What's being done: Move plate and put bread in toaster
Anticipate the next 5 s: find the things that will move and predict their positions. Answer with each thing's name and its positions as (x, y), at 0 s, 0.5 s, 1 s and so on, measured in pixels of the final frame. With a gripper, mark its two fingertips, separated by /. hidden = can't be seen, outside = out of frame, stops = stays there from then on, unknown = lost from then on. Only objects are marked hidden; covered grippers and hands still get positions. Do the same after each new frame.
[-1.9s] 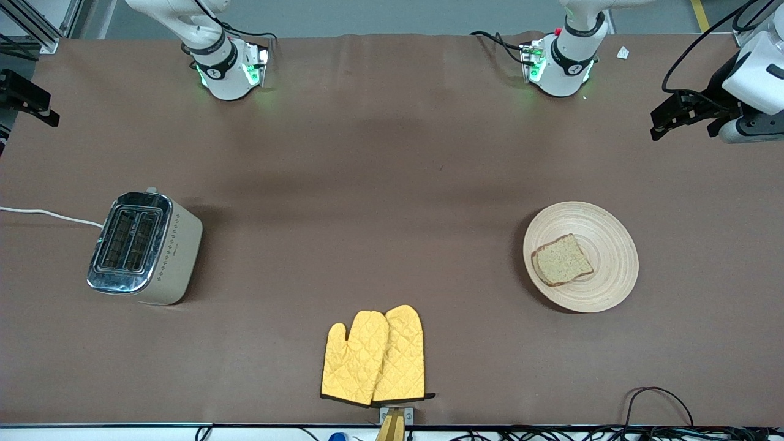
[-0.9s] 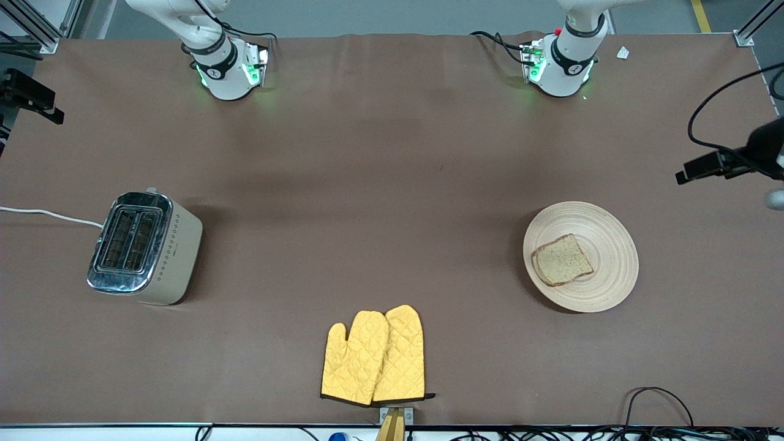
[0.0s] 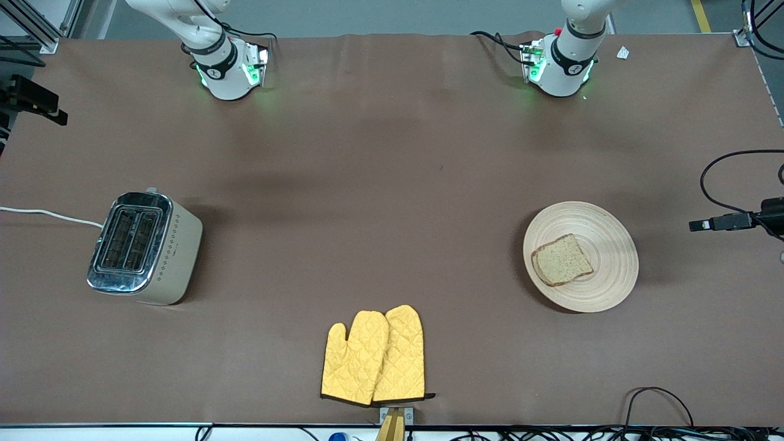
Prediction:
round wooden plate: (581, 256) (581, 256) (581, 256) (581, 256) (581, 256) (581, 256) (581, 256) (579, 257) (577, 258) (575, 258) (538, 256)
slice of bread: (562, 260) (562, 260) (562, 260) (562, 260) (562, 260) (562, 260) (562, 260) (560, 260) (557, 261) (554, 262) (517, 258)
robot's left gripper: (691, 227)/(704, 226) (675, 243)/(683, 245) (658, 251)/(663, 256) (651, 252)/(656, 259) (640, 253)/(644, 259) (633, 255)/(635, 260) (630, 255)/(632, 259) (628, 256)/(629, 258) (626, 258)/(627, 259) (621, 262)/(621, 263) (591, 266)/(591, 267)
robot's right gripper: (11, 122)/(65, 120) (12, 121)/(67, 119) (16, 121)/(71, 119) (20, 122)/(74, 118) (26, 122)/(80, 117) (25, 122)/(80, 117) (26, 122)/(80, 117) (25, 122)/(80, 117) (19, 127)/(75, 122) (21, 152)/(76, 148) (21, 156)/(75, 152)

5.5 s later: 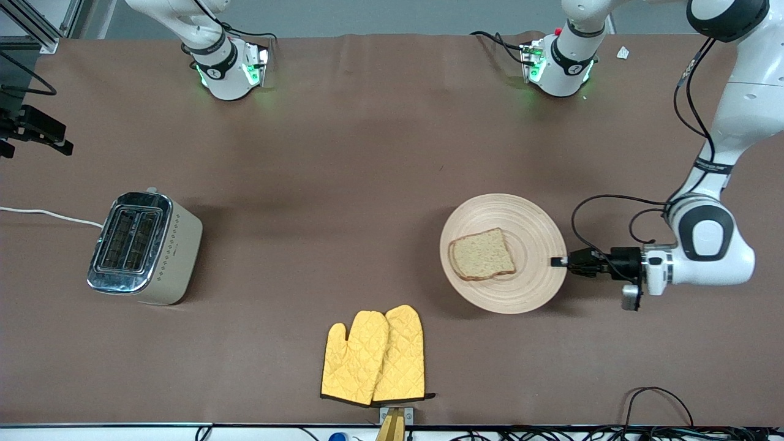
round wooden plate: (503, 254) (465, 245) (426, 237) (388, 228) stops
slice of bread: (481, 255) (444, 247) (407, 240) (370, 232) stops
robot's left gripper: (552, 262)/(552, 264) (502, 252)/(503, 253) (459, 238)/(460, 239) (433, 233)/(434, 233) (430, 231)/(431, 233) (430, 232)/(439, 237) (466, 261)/(478, 265) (525, 270)/(531, 275) (583, 261)/(586, 266) (619, 245)/(624, 250) (661, 220)/(682, 225)
robot's right gripper: (15, 153)/(70, 151) (14, 152)/(69, 149) (16, 151)/(70, 148) (20, 147)/(73, 144) (22, 146)/(75, 143) (19, 145)/(72, 143) (72, 167)/(116, 160) (204, 227)/(242, 222) (285, 239)/(319, 240) (313, 236)/(342, 238) (328, 232)/(351, 234)

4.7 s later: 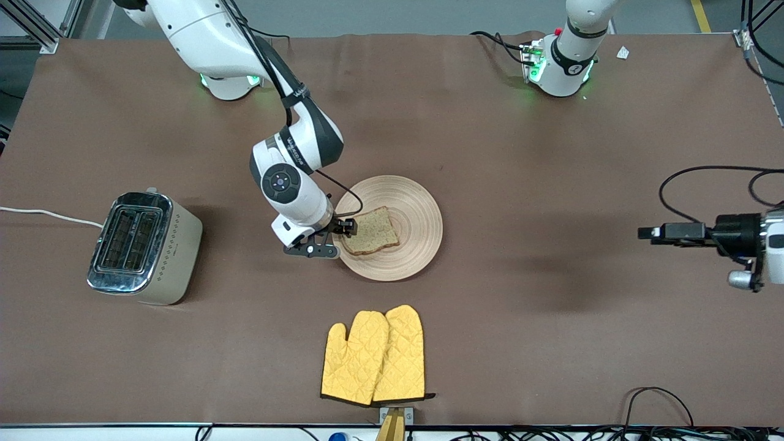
slice of bread: (369, 232) (369, 232) (369, 232) (368, 233) (311, 232) (254, 232) (196, 232) (145, 233) (117, 237) (120, 239) (123, 239)
robot's left gripper: (639, 234)/(650, 239) (665, 213)/(696, 216) (664, 193)/(706, 193) (665, 179)/(718, 178) (677, 150)/(734, 150) (662, 135)/(717, 136) (653, 137)/(708, 140) (652, 141)/(707, 144) stops
robot's right gripper: (322, 233)/(349, 234) (331, 232)/(353, 233) (338, 231)/(355, 233) (348, 231)/(349, 231) (335, 229)/(337, 230) (259, 239)/(261, 239) (164, 224)/(166, 224) (110, 221)/(112, 222) (73, 221)/(75, 222) (83, 226)/(84, 227) (87, 225)/(88, 225)

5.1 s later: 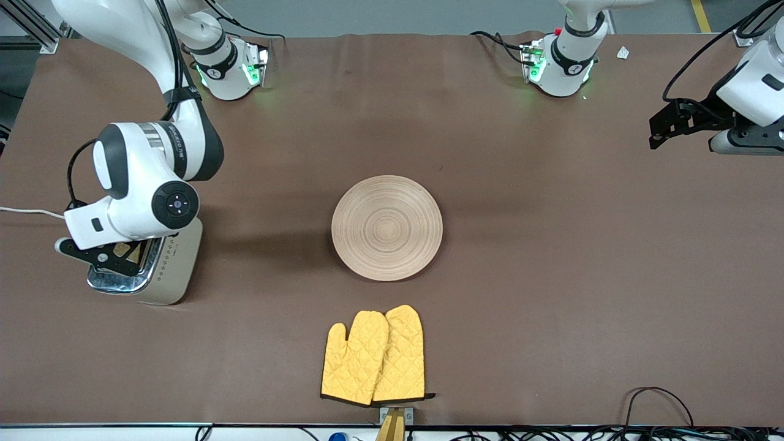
robot's right gripper: (88, 225)/(89, 225) (96, 225)/(97, 225) (105, 228)/(107, 229) (109, 229)/(113, 231) (118, 231)/(124, 235) (123, 232)/(134, 238) (125, 228)/(143, 238) (126, 220)/(161, 236) (130, 213)/(171, 229) (96, 218)/(138, 229) (59, 197)/(101, 206)

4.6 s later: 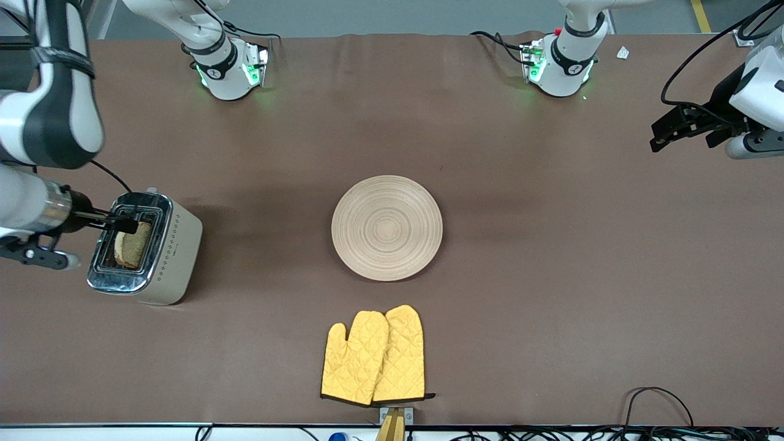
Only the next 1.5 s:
robot's right gripper: (92, 217)/(133, 228) (57, 191)/(100, 201) (45, 162)/(89, 171) (42, 141)/(87, 148)

